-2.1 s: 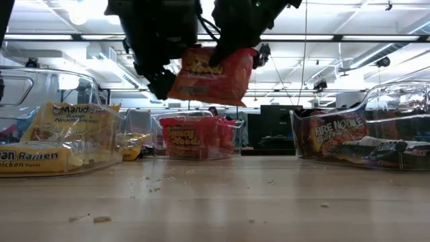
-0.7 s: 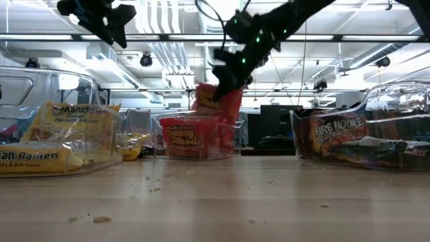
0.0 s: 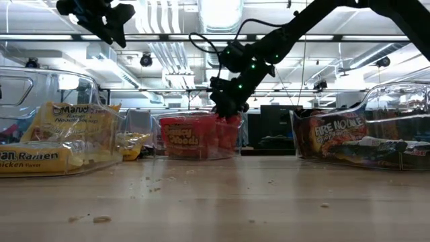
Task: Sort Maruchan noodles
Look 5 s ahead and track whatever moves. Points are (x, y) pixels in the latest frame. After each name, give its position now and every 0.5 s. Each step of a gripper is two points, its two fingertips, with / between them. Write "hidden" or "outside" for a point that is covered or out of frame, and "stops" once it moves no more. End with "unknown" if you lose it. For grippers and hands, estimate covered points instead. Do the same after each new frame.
yellow Maruchan ramen packet: (121, 147) (121, 147) (121, 147) (121, 147) (121, 147) (121, 147) (121, 147) (123, 147) (130, 148) (135, 148) (136, 151)
clear bin of red noodle packets: (197, 136) (197, 136) (198, 136) (198, 136) (198, 136) (198, 136) (198, 136) (198, 136) (200, 136) (204, 136) (206, 136)
robot's left gripper: (113, 44)/(125, 46) (113, 44)/(124, 47) (112, 44)/(124, 47) (102, 64)/(113, 66) (112, 95)/(121, 91) (96, 110)/(105, 109) (95, 128)/(105, 128) (99, 143)/(110, 139) (118, 142)/(127, 133) (108, 148)/(118, 140) (109, 157)/(120, 149)
robot's right gripper: (212, 128)/(215, 127) (210, 122)/(213, 122) (216, 95)/(221, 98) (221, 82)/(222, 89) (250, 98)/(252, 104) (270, 107)/(272, 109) (278, 102)/(279, 104) (280, 105)/(280, 107) (274, 101)/(275, 103) (274, 101)/(275, 103) (278, 106)/(279, 108)

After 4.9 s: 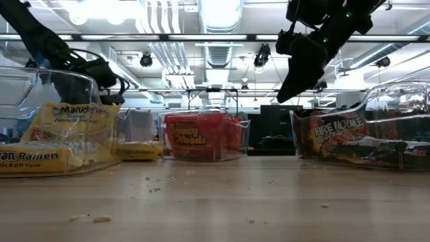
yellow Maruchan ramen packet: (134, 151) (146, 151) (147, 151) (150, 151) (153, 148) (156, 138) (156, 128) (154, 132) (154, 132) (153, 131) (148, 130)
clear bin of red noodle packets: (204, 136) (213, 136) (214, 136) (216, 136) (218, 136) stops
robot's left gripper: (105, 154)/(116, 146) (128, 158)/(138, 146) (135, 152)/(143, 141) (139, 148)/(140, 145) (141, 139)/(143, 137) (146, 125)/(146, 125) (150, 106)/(150, 106) (146, 110)/(146, 110) (147, 109)/(147, 109) (147, 109)/(147, 109) (148, 104)/(148, 104)
robot's right gripper: (276, 104)/(277, 106) (278, 107)/(279, 109) (276, 105)/(277, 107) (276, 105)/(277, 107) (276, 105)/(277, 107) (276, 105)/(277, 107) (276, 105)/(277, 107) (230, 77)/(232, 82) (197, 94)/(199, 101) (180, 104)/(183, 110) (164, 103)/(165, 110)

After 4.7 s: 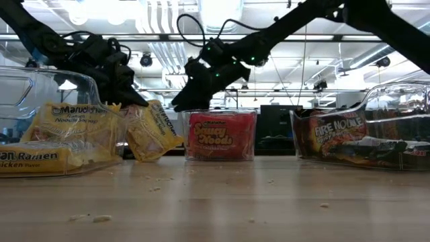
yellow Maruchan ramen packet: (153, 130) (146, 130) (140, 130) (136, 128) (130, 133) stops
robot's left gripper: (147, 106)/(147, 106) (149, 104)/(149, 104) (150, 104)/(150, 104) (156, 97)/(156, 97) (159, 91)/(159, 91) (150, 82)/(150, 82) (136, 93)/(137, 90) (138, 110)/(137, 103) (138, 110)/(135, 103) (138, 112)/(134, 104) (132, 119)/(127, 111)
robot's right gripper: (173, 104)/(175, 110) (162, 108)/(163, 115) (157, 108)/(155, 117) (151, 106)/(149, 114) (150, 111)/(150, 113) (150, 111)/(150, 111) (151, 112)/(151, 112) (153, 116)/(153, 116) (150, 116)/(150, 116) (146, 114)/(146, 114) (147, 116)/(147, 116)

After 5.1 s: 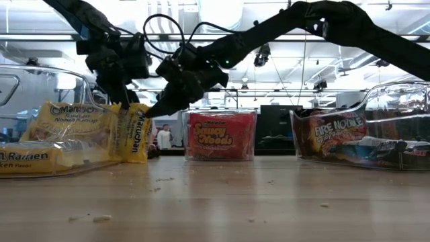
yellow Maruchan ramen packet: (129, 133) (130, 130) (130, 132) (129, 132) (129, 133) (134, 129) (142, 114) (136, 87) (130, 59) (121, 46) (108, 56)
clear bin of yellow ramen packets: (48, 123) (63, 124) (63, 124) (63, 124) (58, 123) (54, 123) stops
robot's left gripper: (131, 120)/(126, 112) (139, 116)/(135, 109) (144, 120)/(140, 114) (145, 123)/(143, 119) (143, 122)/(143, 121) (143, 121)/(143, 121) (163, 101)/(163, 101) (164, 56)/(165, 56) (137, 19)/(137, 18) (114, 17)/(114, 16) (93, 22)/(92, 21)
robot's right gripper: (147, 115)/(147, 115) (145, 108)/(145, 108) (146, 111)/(146, 111) (146, 111)/(146, 111) (153, 117)/(153, 118) (171, 106)/(170, 107) (201, 110)/(201, 114) (211, 106)/(211, 110) (214, 70)/(213, 75) (225, 49)/(222, 55) (234, 64)/(231, 71)

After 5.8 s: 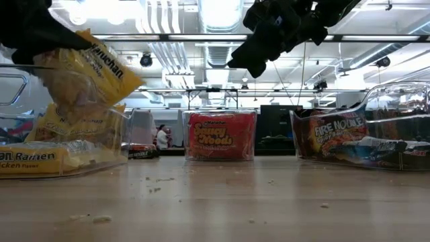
yellow Maruchan ramen packet: (89, 73) (89, 82) (89, 92) (89, 100) (85, 111) (82, 117) stops
black Fire Noodle packet: (134, 151) (134, 151) (134, 151) (134, 151) (134, 151) (134, 151) (134, 151) (134, 151) (134, 151) (136, 151) (152, 151)
clear bin of yellow ramen packets: (54, 123) (58, 123) (61, 122) (64, 122) stops
robot's left gripper: (90, 47)/(89, 47) (88, 67)/(88, 66) (88, 73)/(88, 72) (86, 79)/(86, 74) (82, 69)/(83, 51) (90, 61)/(98, 50) (120, 88)/(131, 83) (112, 113)/(123, 112) (116, 132)/(127, 133) (113, 148)/(125, 145) (135, 154)/(145, 148)
robot's right gripper: (231, 61)/(228, 68) (231, 61)/(228, 68) (231, 61)/(228, 67) (231, 60)/(227, 67) (231, 60)/(227, 67) (231, 60)/(227, 67) (231, 60)/(227, 67) (231, 60)/(227, 67) (231, 60)/(227, 67) (220, 44)/(218, 51) (217, 41)/(216, 48)

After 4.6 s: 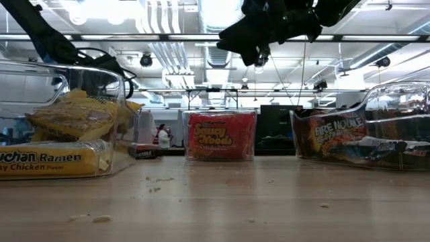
black Fire Noodle packet: (137, 151) (156, 151) (164, 151) (173, 151) (175, 151) (175, 151) (177, 151) (180, 151) stops
clear bin of red noodle packets: (220, 136) (220, 136) (220, 136) (228, 136) (230, 136) (230, 136) (240, 135) (252, 135) (259, 134) stops
robot's left gripper: (116, 149)/(127, 145) (141, 154)/(151, 148) (152, 151)/(161, 143) (160, 151)/(167, 141) (156, 143)/(164, 133) (149, 149)/(158, 139) (158, 149)/(166, 140) (160, 149)/(168, 139) (160, 150)/(168, 139) (162, 148)/(170, 136) (162, 148)/(170, 136)
robot's right gripper: (219, 41)/(217, 48) (217, 44)/(215, 50) (225, 71)/(229, 72) (211, 87)/(214, 89) (193, 104)/(195, 105) (189, 130)/(190, 129) (191, 139)/(191, 138) (202, 143)/(201, 142) (201, 145)/(199, 144) (189, 133)/(188, 132) (190, 141)/(190, 141)

